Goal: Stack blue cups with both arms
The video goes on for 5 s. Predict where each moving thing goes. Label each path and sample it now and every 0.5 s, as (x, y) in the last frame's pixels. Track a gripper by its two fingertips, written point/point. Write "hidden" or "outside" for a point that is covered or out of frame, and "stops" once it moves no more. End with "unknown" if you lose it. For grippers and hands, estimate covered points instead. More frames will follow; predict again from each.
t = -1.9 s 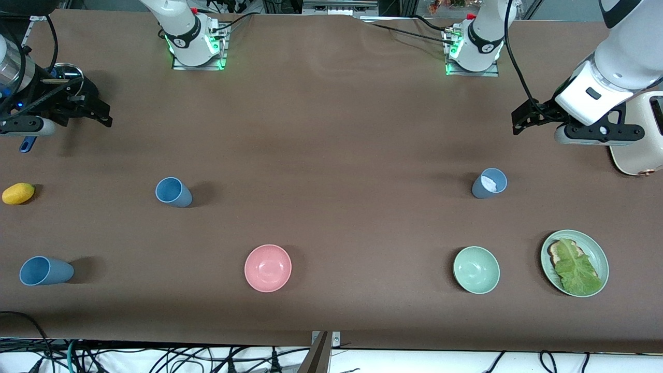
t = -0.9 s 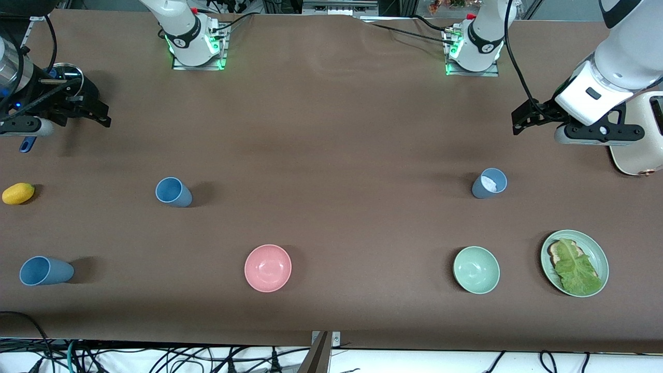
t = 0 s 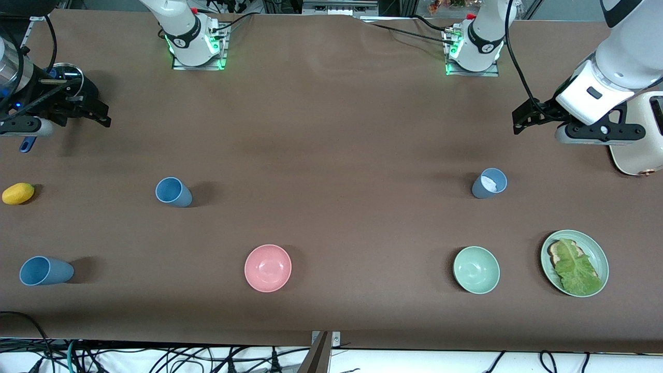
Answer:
pale blue cup with white inside: (489, 183) (489, 183) (489, 183) (489, 183) (489, 183) (489, 183) (482, 183) (439, 179) (380, 181) (360, 182) (357, 181)
robot's left gripper: (517, 130)/(557, 131) (522, 133)/(562, 135) (521, 146)/(560, 146) (526, 165)/(559, 167) (496, 178)/(525, 182) (488, 179)/(507, 182) (495, 185)/(497, 185) (450, 182)/(451, 182) (383, 177)/(385, 177) (363, 181)/(371, 179) (370, 176)/(399, 169)
robot's right gripper: (67, 123)/(107, 124) (67, 123)/(107, 124) (67, 123)/(107, 124) (67, 123)/(107, 124) (67, 123)/(107, 124) (68, 124)/(108, 125) (73, 128)/(112, 130) (99, 156)/(133, 157) (124, 186)/(154, 187) (134, 191)/(163, 191) (144, 190)/(166, 190)

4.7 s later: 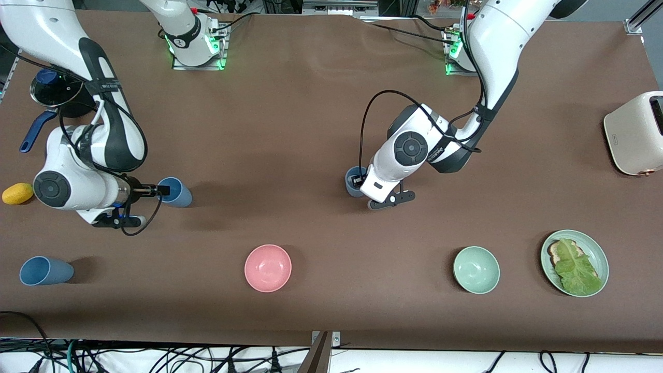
blue cup: (173, 192) (173, 192) (176, 193) (209, 189) (267, 175) (317, 163) (345, 170) (356, 171) (357, 174) stops
robot's left gripper: (360, 183)/(374, 180) (388, 170)/(419, 162) (463, 156)/(501, 152) (524, 160)/(562, 165) (541, 159)/(579, 167) (544, 148)/(584, 155) (548, 138)/(589, 144) (545, 137)/(586, 144) (555, 138)/(597, 144) stops
robot's right gripper: (137, 191)/(165, 191) (149, 190)/(164, 190) (160, 192)/(161, 192) (192, 188)/(194, 189) (250, 172)/(252, 172) (310, 155)/(312, 156) (336, 164)/(337, 164) (344, 165)/(346, 165) (345, 167)/(346, 168) (342, 166)/(350, 169) (327, 158)/(354, 169)

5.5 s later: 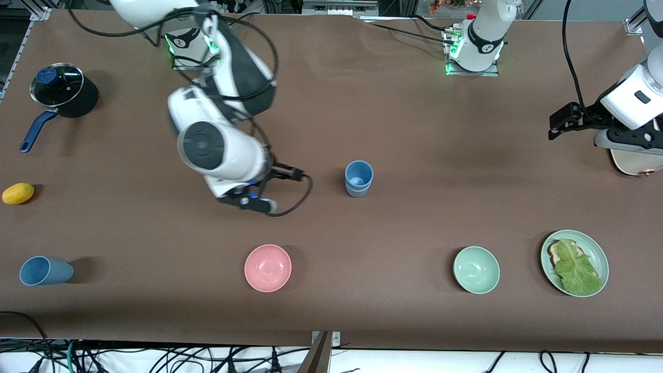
robot's right gripper: (263, 169)/(295, 176) (191, 174)/(225, 178) (137, 174)/(173, 178) (86, 138)/(123, 142) (59, 108)/(97, 111) (53, 112)/(93, 114) (53, 115)/(94, 117) (53, 117)/(94, 118) (55, 120)/(96, 120) (56, 126)/(96, 126) (55, 127)/(95, 128)

